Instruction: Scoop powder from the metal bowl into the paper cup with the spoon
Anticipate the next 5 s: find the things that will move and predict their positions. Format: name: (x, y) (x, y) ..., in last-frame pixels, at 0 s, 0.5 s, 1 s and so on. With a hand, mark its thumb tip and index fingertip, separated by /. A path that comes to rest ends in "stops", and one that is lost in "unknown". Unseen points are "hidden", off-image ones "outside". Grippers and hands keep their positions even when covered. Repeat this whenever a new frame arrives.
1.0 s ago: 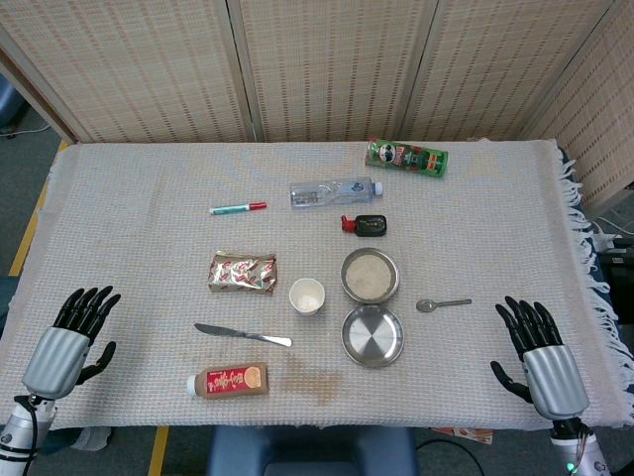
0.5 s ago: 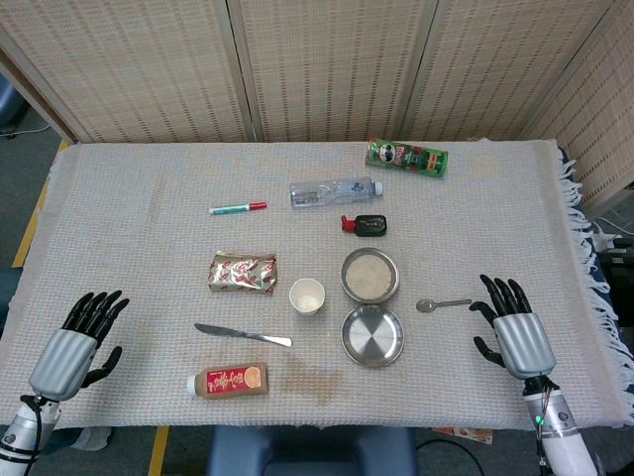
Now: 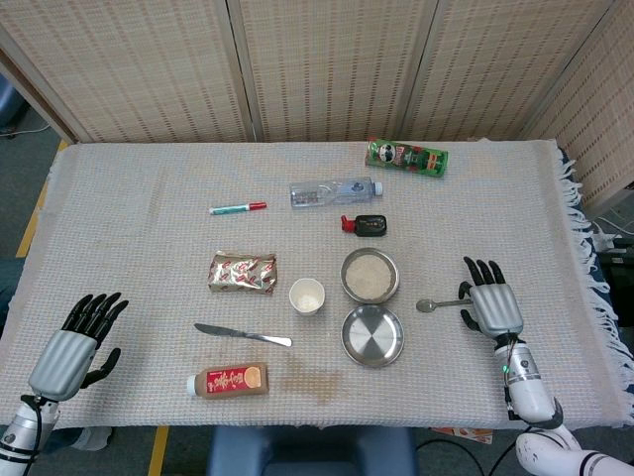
small metal spoon: (442, 303) (442, 303) (441, 303) (441, 303) (441, 303) (442, 299) (434, 277) (407, 264) (397, 265) (386, 269) (382, 273)
right robot hand: (463, 311)/(461, 297) (459, 307)/(457, 296) (449, 306)/(447, 298) (449, 306)/(447, 298) (449, 306)/(447, 298) (450, 302)/(448, 296) (442, 280)/(438, 272) (417, 266)/(411, 257) (406, 266)/(400, 257) (395, 269)/(389, 261) (391, 272)/(385, 264)

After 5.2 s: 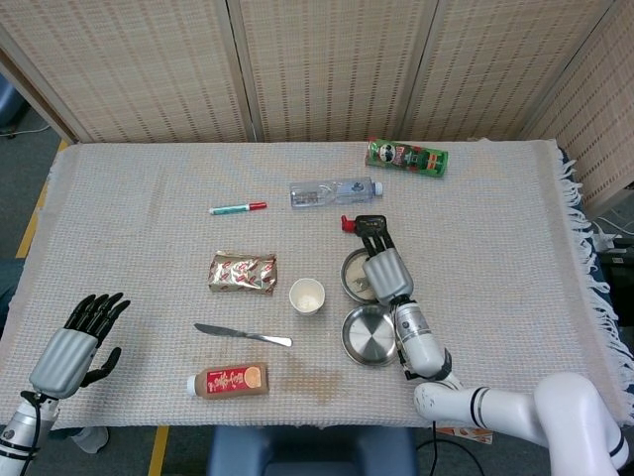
small metal spoon: (380, 275) (382, 275) (370, 271) (343, 273) (325, 277) (323, 280) (319, 279) (314, 278) (318, 277) (337, 281) (361, 303)
right robot hand: (389, 273)/(383, 266) (391, 275)/(384, 268) (381, 272)/(375, 264) (353, 274)/(345, 266) (334, 277)/(325, 268) (332, 278)/(323, 270) (329, 276)/(320, 270) (322, 274)/(314, 270) (328, 271)/(321, 268) (347, 277)/(339, 272) (371, 302)/(364, 295)

